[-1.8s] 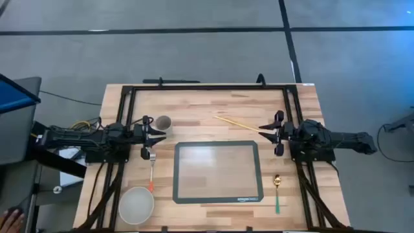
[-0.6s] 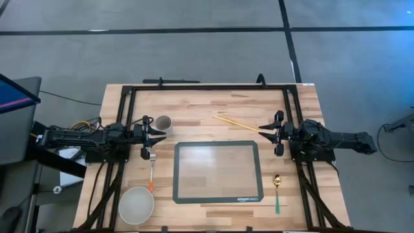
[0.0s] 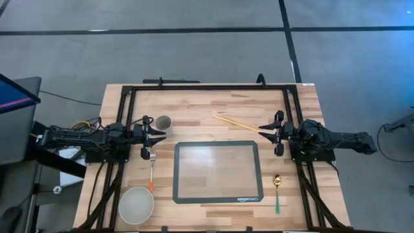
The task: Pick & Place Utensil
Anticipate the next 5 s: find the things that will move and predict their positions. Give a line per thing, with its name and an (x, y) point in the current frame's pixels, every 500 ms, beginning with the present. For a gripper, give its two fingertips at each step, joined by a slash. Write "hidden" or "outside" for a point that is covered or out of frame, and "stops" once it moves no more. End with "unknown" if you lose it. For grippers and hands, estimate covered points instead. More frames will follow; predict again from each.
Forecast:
robot's left gripper: (166, 134)/(166, 138) (166, 134)/(166, 138) (166, 134)/(166, 138) (166, 134)/(166, 138) (166, 134)/(166, 138) (166, 134)/(166, 138) (166, 133)/(166, 136) (160, 138)/(159, 140) (171, 160)/(170, 164) (150, 184)/(149, 190) (142, 185)/(142, 191)
robot's right gripper: (259, 132)/(259, 127) (259, 132)/(259, 127) (259, 132)/(259, 127) (259, 132)/(259, 127) (259, 132)/(259, 127) (259, 132)/(259, 127) (261, 122)/(261, 118) (270, 118)/(269, 114) (270, 118)/(269, 114) (267, 119)/(267, 116) (265, 121)/(265, 118)

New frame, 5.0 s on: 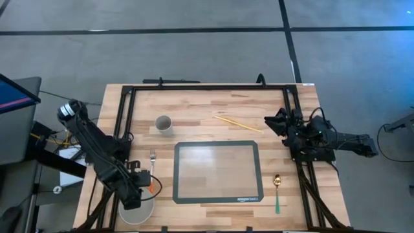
gray bowl: (136, 205) (152, 205) (168, 204) (183, 196) (199, 189) (212, 182) (214, 180) (216, 182) stops
robot's left gripper: (142, 185)/(142, 191) (140, 186)/(140, 190) (166, 186)/(166, 187) (204, 166)/(204, 166) (205, 169)/(205, 169) (204, 171)/(204, 172) (204, 169)/(205, 171) (206, 167)/(207, 170) (205, 158)/(205, 161) (191, 151)/(191, 155) (184, 149)/(184, 152)

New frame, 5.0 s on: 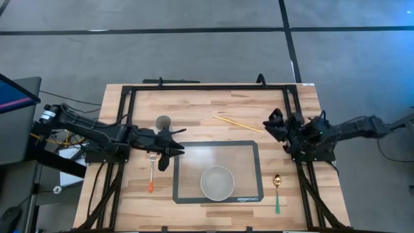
gold spoon with green handle: (278, 193) (278, 193) (278, 193) (278, 193) (273, 191) (264, 188) (245, 183) (231, 185) (226, 193) stops
robot's left gripper: (184, 149)/(184, 152) (186, 148)/(186, 152) (186, 148)/(186, 152) (186, 148)/(186, 152) (187, 148)/(187, 151) (187, 148)/(187, 151) (187, 148)/(187, 151) (187, 149)/(187, 153) (198, 174)/(198, 176) (206, 181)/(206, 181) (208, 180)/(208, 180)
robot's right gripper: (265, 128)/(263, 124) (237, 151)/(237, 147) (250, 192)/(252, 189) (275, 198)/(280, 197) (275, 195)/(276, 194) (264, 189)/(265, 188) (246, 179)/(246, 178) (229, 189)/(229, 189) (227, 195)/(227, 195) (225, 191)/(225, 191) (226, 191)/(226, 191)

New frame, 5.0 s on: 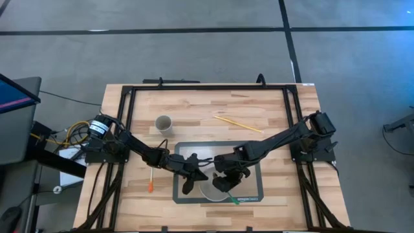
robot's left gripper: (208, 180)/(208, 180) (208, 180)/(208, 180) (208, 180)/(208, 180) (207, 171)/(207, 171) (178, 155)/(178, 156) (193, 150)/(193, 151) (212, 146)/(212, 146) (207, 144)/(207, 144) (206, 153)/(206, 153) (183, 171)/(184, 173) (159, 180)/(160, 182)
robot's right gripper: (226, 191)/(226, 191) (224, 196)/(226, 194) (221, 188)/(222, 187) (223, 161)/(224, 159) (223, 140)/(224, 137) (212, 125)/(214, 124) (199, 128)/(200, 127) (200, 129)/(202, 128) (202, 135)/(203, 133) (209, 148)/(210, 145) (210, 155)/(210, 152)

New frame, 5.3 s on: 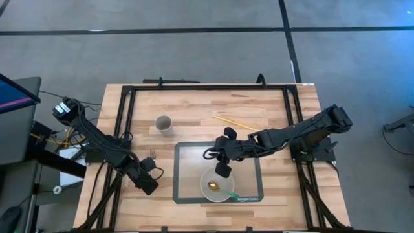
fork with orange handle: (152, 172) (152, 172) (152, 172) (153, 172) (153, 172) (155, 172) (172, 172) (186, 174) (196, 179) (205, 184) (204, 188)
robot's left gripper: (149, 183)/(150, 185) (151, 175)/(152, 177) (148, 172)/(151, 175) (150, 175)/(153, 177) (151, 174)/(154, 176) (153, 175)/(153, 175) (170, 174)/(170, 174) (186, 186)/(186, 186) (196, 199)/(196, 199) (203, 190)/(203, 190) (202, 192)/(202, 192)
robot's right gripper: (209, 154)/(210, 151) (209, 150)/(210, 148) (209, 150)/(210, 148) (209, 150)/(210, 147) (209, 150)/(210, 147) (209, 150)/(210, 147) (209, 150)/(210, 147) (211, 152)/(211, 149) (224, 167)/(224, 164) (225, 171)/(225, 168) (218, 180)/(218, 177)

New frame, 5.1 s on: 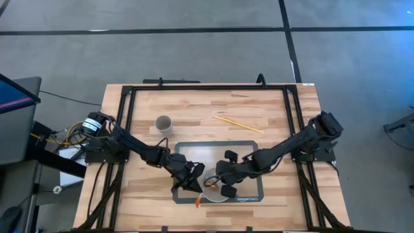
fork with orange handle: (204, 188) (211, 190) (215, 194) stops
robot's left gripper: (201, 193)/(201, 193) (207, 193)/(207, 192) (208, 192)/(209, 191) (211, 176)/(211, 176) (198, 159)/(198, 159) (181, 121)/(182, 123) (175, 123)/(176, 126) (172, 126)/(174, 128) (172, 123)/(174, 126) (161, 126)/(164, 129) (164, 126)/(166, 128)
robot's right gripper: (217, 179)/(217, 176) (218, 179)/(218, 177) (218, 179)/(219, 176) (218, 174)/(218, 171) (224, 147)/(224, 144) (226, 136)/(226, 133) stops

